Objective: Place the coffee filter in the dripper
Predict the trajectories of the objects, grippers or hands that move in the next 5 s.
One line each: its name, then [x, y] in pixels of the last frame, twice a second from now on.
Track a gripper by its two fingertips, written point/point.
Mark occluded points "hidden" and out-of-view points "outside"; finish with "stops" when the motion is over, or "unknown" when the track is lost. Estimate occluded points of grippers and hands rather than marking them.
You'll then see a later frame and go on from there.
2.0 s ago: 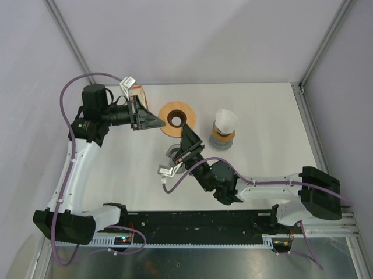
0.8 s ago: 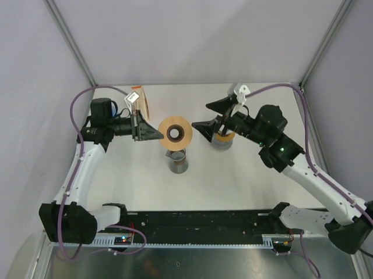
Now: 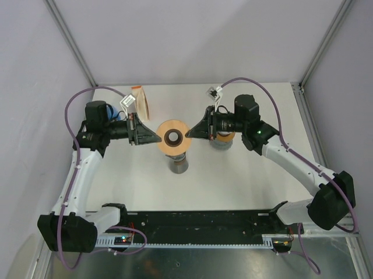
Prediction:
wooden ring dripper holder: [174, 138] [173, 142] [174, 146] [175, 147] stops
robot's left gripper: [161, 138]/[162, 138] [161, 140]/[161, 140] [164, 144]/[165, 144] [165, 146]/[165, 145] [166, 147]/[167, 146] [161, 147]/[166, 144] [155, 142]/[162, 140] [123, 123]/[137, 124] [106, 112]/[120, 110] [103, 106]/[115, 105] [105, 110]/[106, 110]
robot's right gripper: [187, 134]/[187, 134] [186, 142]/[186, 142] [186, 146]/[187, 146] [187, 146]/[189, 147] [189, 147]/[192, 148] [189, 147]/[193, 148] [189, 149]/[195, 149] [193, 148]/[201, 145] [203, 148]/[211, 144] [206, 146]/[214, 143] [207, 146]/[215, 142]

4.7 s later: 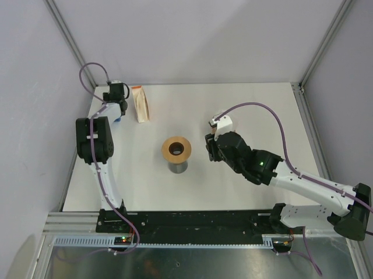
blue ribbed cone dripper: [111, 115] [111, 115] [117, 122] [130, 129] [155, 140] [165, 143] [171, 143] [173, 142] stops
robot's left gripper: [105, 111]/[111, 111] [104, 111]/[104, 111] [109, 121]/[109, 121] [121, 126]/[121, 126] [152, 135]/[152, 135] [162, 138]/[162, 138] [170, 137]/[170, 137] stops
robot's right gripper: [207, 146]/[215, 142] [208, 145]/[216, 141] [206, 146]/[214, 142] [192, 149]/[201, 144] [161, 133]/[174, 126] [171, 138]/[173, 137] [181, 136]/[181, 136] stops

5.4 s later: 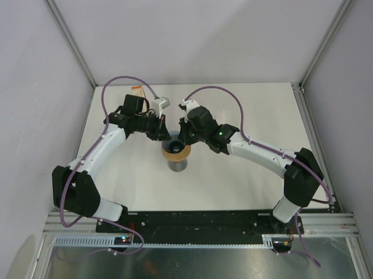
blue ribbed cone dripper: [174, 142] [174, 142] [175, 143] [178, 143] stops
robot's left gripper: [171, 139]/[171, 139] [172, 140]/[172, 140] [172, 138]/[172, 138] [167, 127]/[173, 131] [158, 117]/[169, 123] [155, 115]/[166, 121] [152, 115]/[163, 120] [138, 107]/[148, 110] [135, 96]/[143, 99] [135, 92]/[139, 93] [136, 95]/[140, 96]
robot's right gripper: [181, 138]/[181, 138] [181, 138]/[181, 138] [182, 137]/[182, 137] [186, 139]/[186, 139] [187, 144]/[194, 141] [182, 140]/[189, 137] [181, 137]/[190, 133] [184, 125]/[194, 121] [212, 121]/[230, 114] [224, 124]/[244, 118] [225, 125]/[245, 119]

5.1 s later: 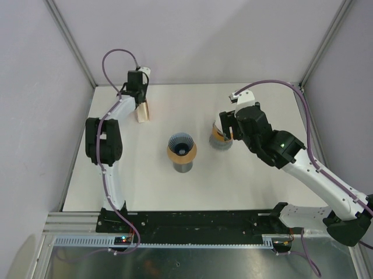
white paper coffee filter: [140, 106] [140, 106] [139, 105] [138, 105] [139, 105] [143, 111] [153, 116] [166, 114] [179, 119] [181, 136] [178, 141]
robot's left gripper: [136, 95]/[140, 96] [137, 98]/[137, 98] [136, 96]/[136, 96] [134, 94]/[134, 94] [135, 92]/[135, 92] [142, 109]/[142, 109] [145, 114]/[145, 114] [145, 115]/[145, 115] [144, 111]/[155, 117] [151, 114]/[161, 121] [158, 124]/[166, 129]
robot's right gripper: [225, 125]/[245, 119] [224, 126]/[244, 120] [223, 127]/[243, 120] [219, 130]/[238, 123] [197, 129]/[216, 120] [146, 133]/[162, 122] [145, 126]/[157, 118] [165, 115]/[165, 115] [181, 110]/[181, 110] [186, 136]/[186, 136] [183, 140]/[183, 140]

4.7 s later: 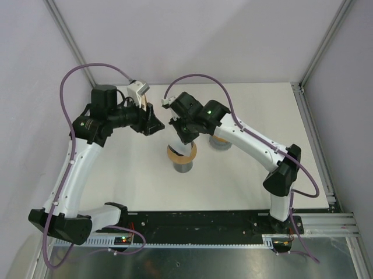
robot's left gripper: [154, 119]/[164, 125] [162, 127]/[168, 130] [165, 132]/[168, 133] [168, 134]/[168, 134] [168, 134]/[168, 134] [168, 134]/[168, 134] [166, 131]/[169, 133] [147, 121]/[155, 124] [153, 129]/[161, 132] [159, 139]/[164, 140] [163, 148]/[170, 148]
robot's right gripper: [183, 140]/[183, 140] [184, 139]/[184, 139] [185, 140]/[185, 140] [183, 138]/[189, 134] [185, 129]/[192, 124] [182, 142]/[182, 142] [184, 150]/[184, 150] stops

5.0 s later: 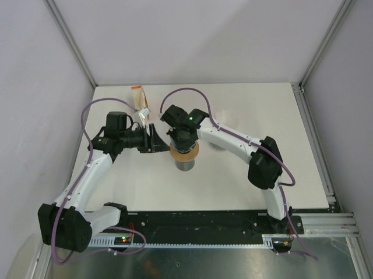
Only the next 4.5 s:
robot's left gripper: [163, 148]/[170, 148] [168, 143]/[171, 142] [169, 142]/[170, 142] [169, 142]/[170, 142] [169, 142]/[170, 142] [166, 138]/[170, 137] [163, 137]/[169, 137] [149, 130]/[157, 129] [147, 129]/[155, 128] [146, 129]/[154, 128]
robot's right gripper: [184, 149]/[184, 149] [184, 149]/[184, 149] [184, 149]/[184, 149] [183, 146]/[183, 146] [183, 140]/[183, 140] [187, 131]/[187, 131] [188, 135]/[188, 135] [181, 146]/[181, 146] [181, 145]/[181, 145] [182, 137]/[182, 137]

